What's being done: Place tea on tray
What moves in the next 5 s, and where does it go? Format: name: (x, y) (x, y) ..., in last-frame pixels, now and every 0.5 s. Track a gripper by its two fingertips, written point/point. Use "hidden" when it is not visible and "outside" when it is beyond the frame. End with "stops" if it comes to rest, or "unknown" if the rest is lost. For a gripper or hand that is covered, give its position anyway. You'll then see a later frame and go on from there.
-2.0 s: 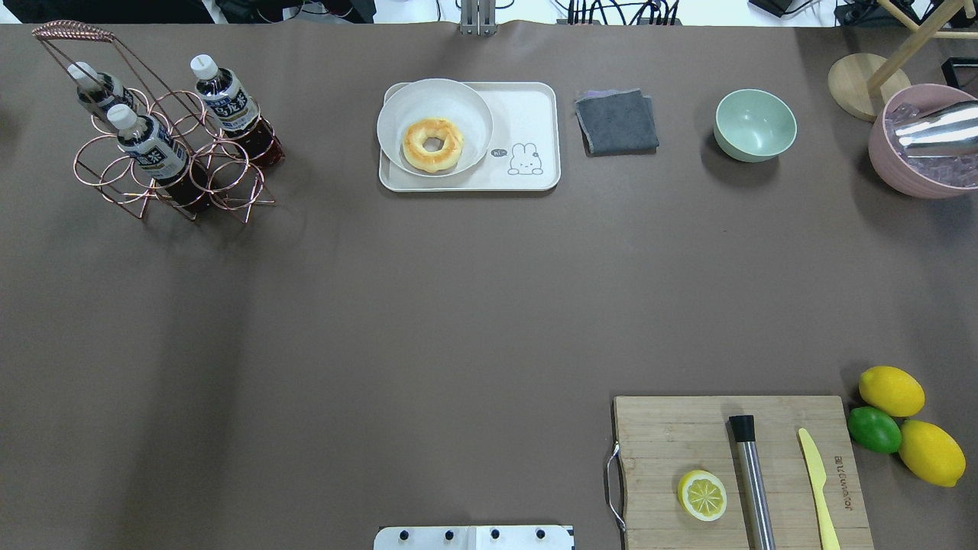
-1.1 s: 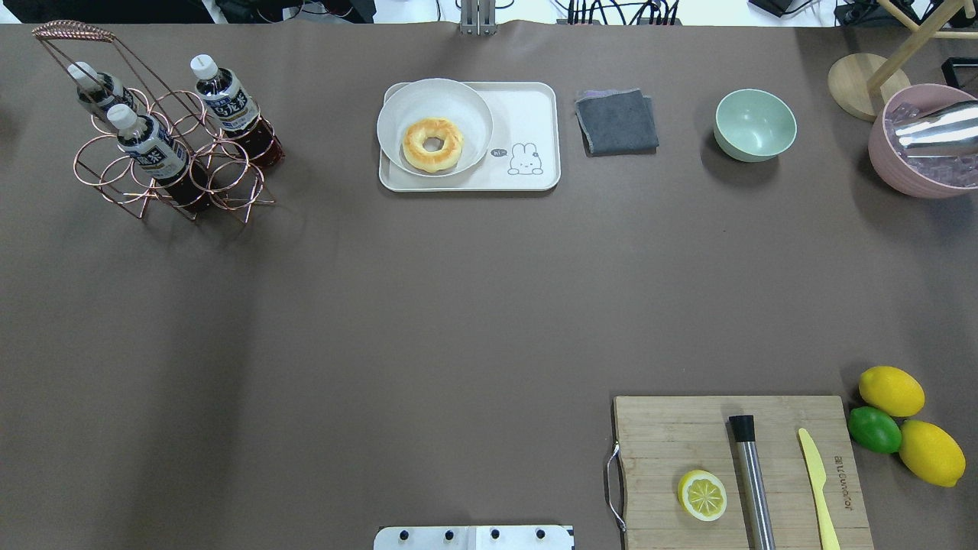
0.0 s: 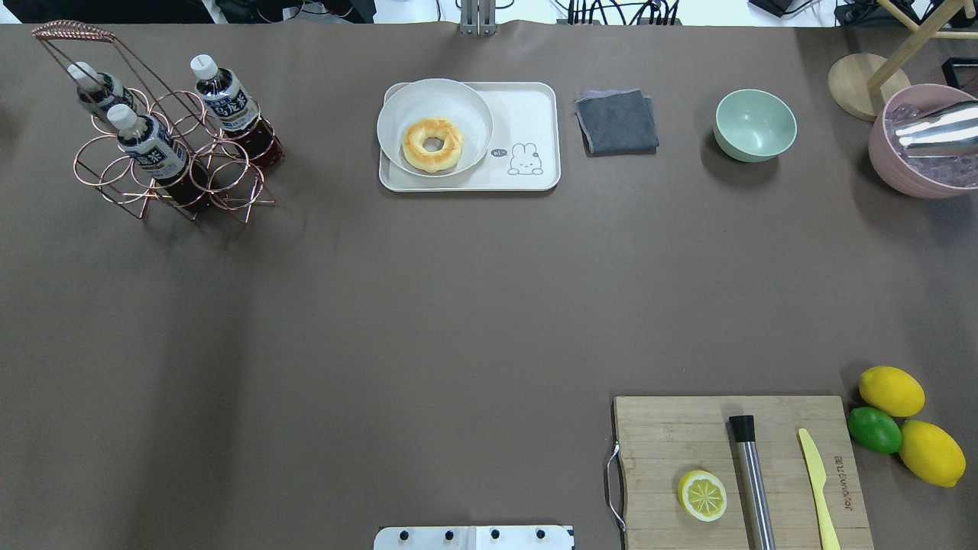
tea bottle with white cap: (162, 160) (162, 160) (162, 160) (162, 160) (162, 160) (162, 160) (162, 160) (162, 160) (162, 160) (161, 159) (145, 141)
robot's left gripper: outside outside (11, 178)/(69, 189) (89, 150)/(147, 163) (113, 138)/(168, 151) (107, 130)/(162, 143) (103, 121)/(156, 134) (107, 116)/(151, 125) (108, 113)/(147, 121) (122, 115)/(143, 119) (100, 93)/(122, 96)

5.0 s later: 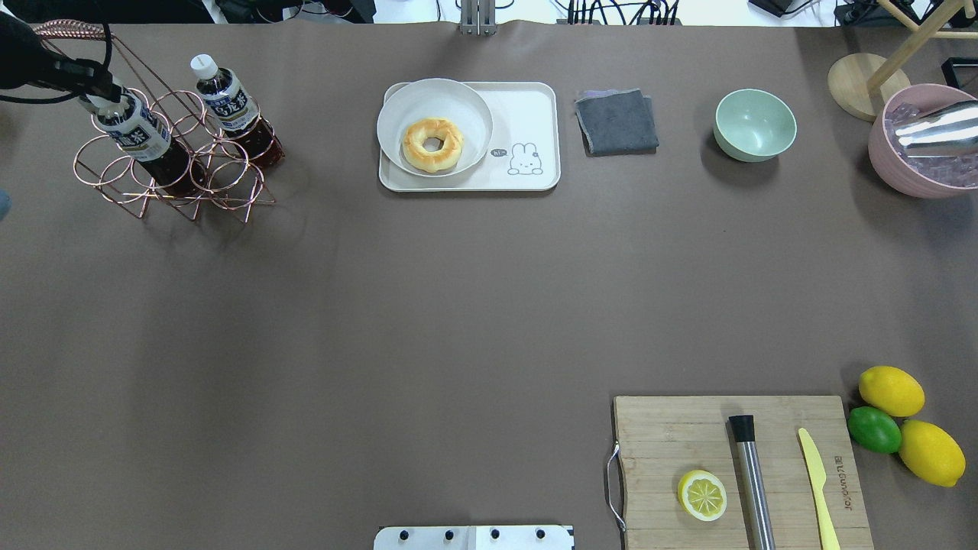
tea bottle with white cap: (147, 142) (113, 119) (192, 159) (332, 231) (443, 291) (454, 310) (465, 328) stops
robot's left gripper: (101, 95)/(123, 98) (50, 44)/(76, 47) (102, 80)/(131, 81) (313, 173)/(341, 172) (431, 262)/(457, 262) (455, 294)/(481, 294) (456, 295)/(481, 296) (438, 294)/(498, 296) (341, 232)/(408, 235) (193, 167)/(263, 166) (83, 152)/(153, 153)
robot's right gripper: outside outside outside outside outside outside outside outside (923, 229)/(968, 227) (653, 238)/(713, 241) (484, 294)/(561, 289)

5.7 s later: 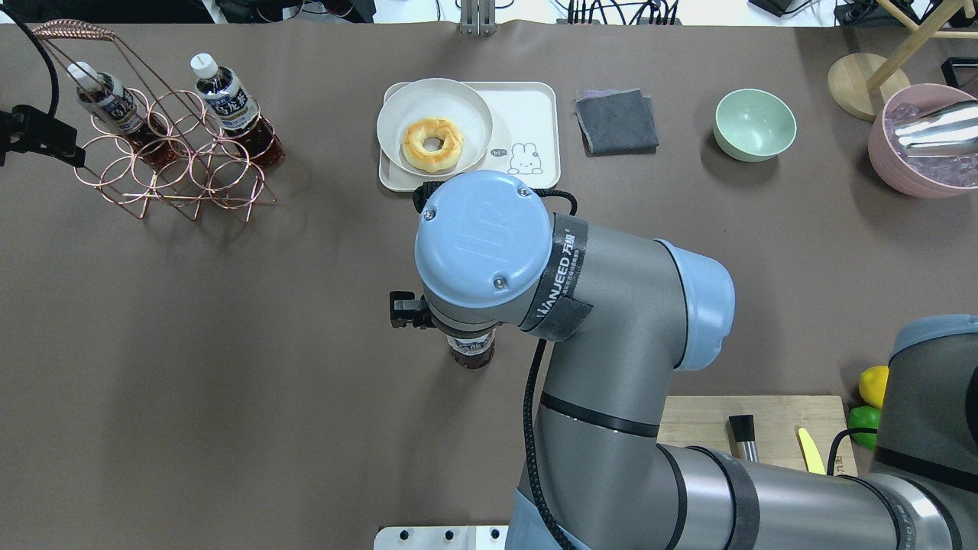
tea bottle with white cap: (468, 332) (468, 332) (469, 323) (475, 271) (492, 162) (512, 94) (521, 88) (520, 90) (518, 96) stops
robot's left gripper: (10, 158)/(83, 160) outside/(69, 174) outside/(68, 175) outside/(14, 168) outside outside stops
robot's right gripper: (420, 326)/(493, 321) (435, 315)/(488, 311) (447, 317)/(473, 315) (461, 255)/(488, 253) (471, 123)/(496, 122) (496, 45)/(519, 43) (504, 46)/(526, 44) (501, 51)/(523, 49) (499, 60)/(521, 58) (499, 63)/(524, 60) (482, 62)/(538, 56)

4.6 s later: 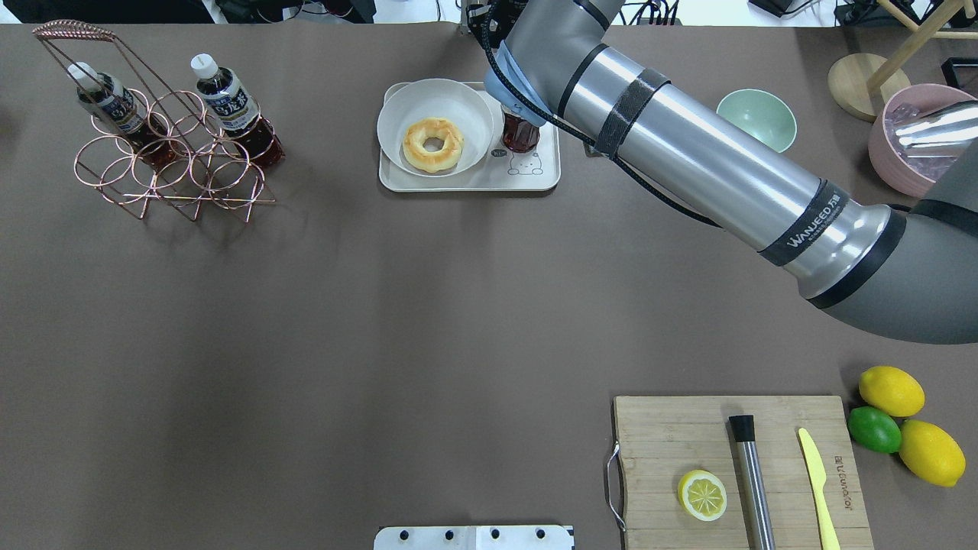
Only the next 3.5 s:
robot's right gripper: (497, 64)/(525, 61) (485, 60)/(544, 55) (601, 77)/(666, 67) (784, 140)/(848, 124) (941, 207)/outside outside outside outside

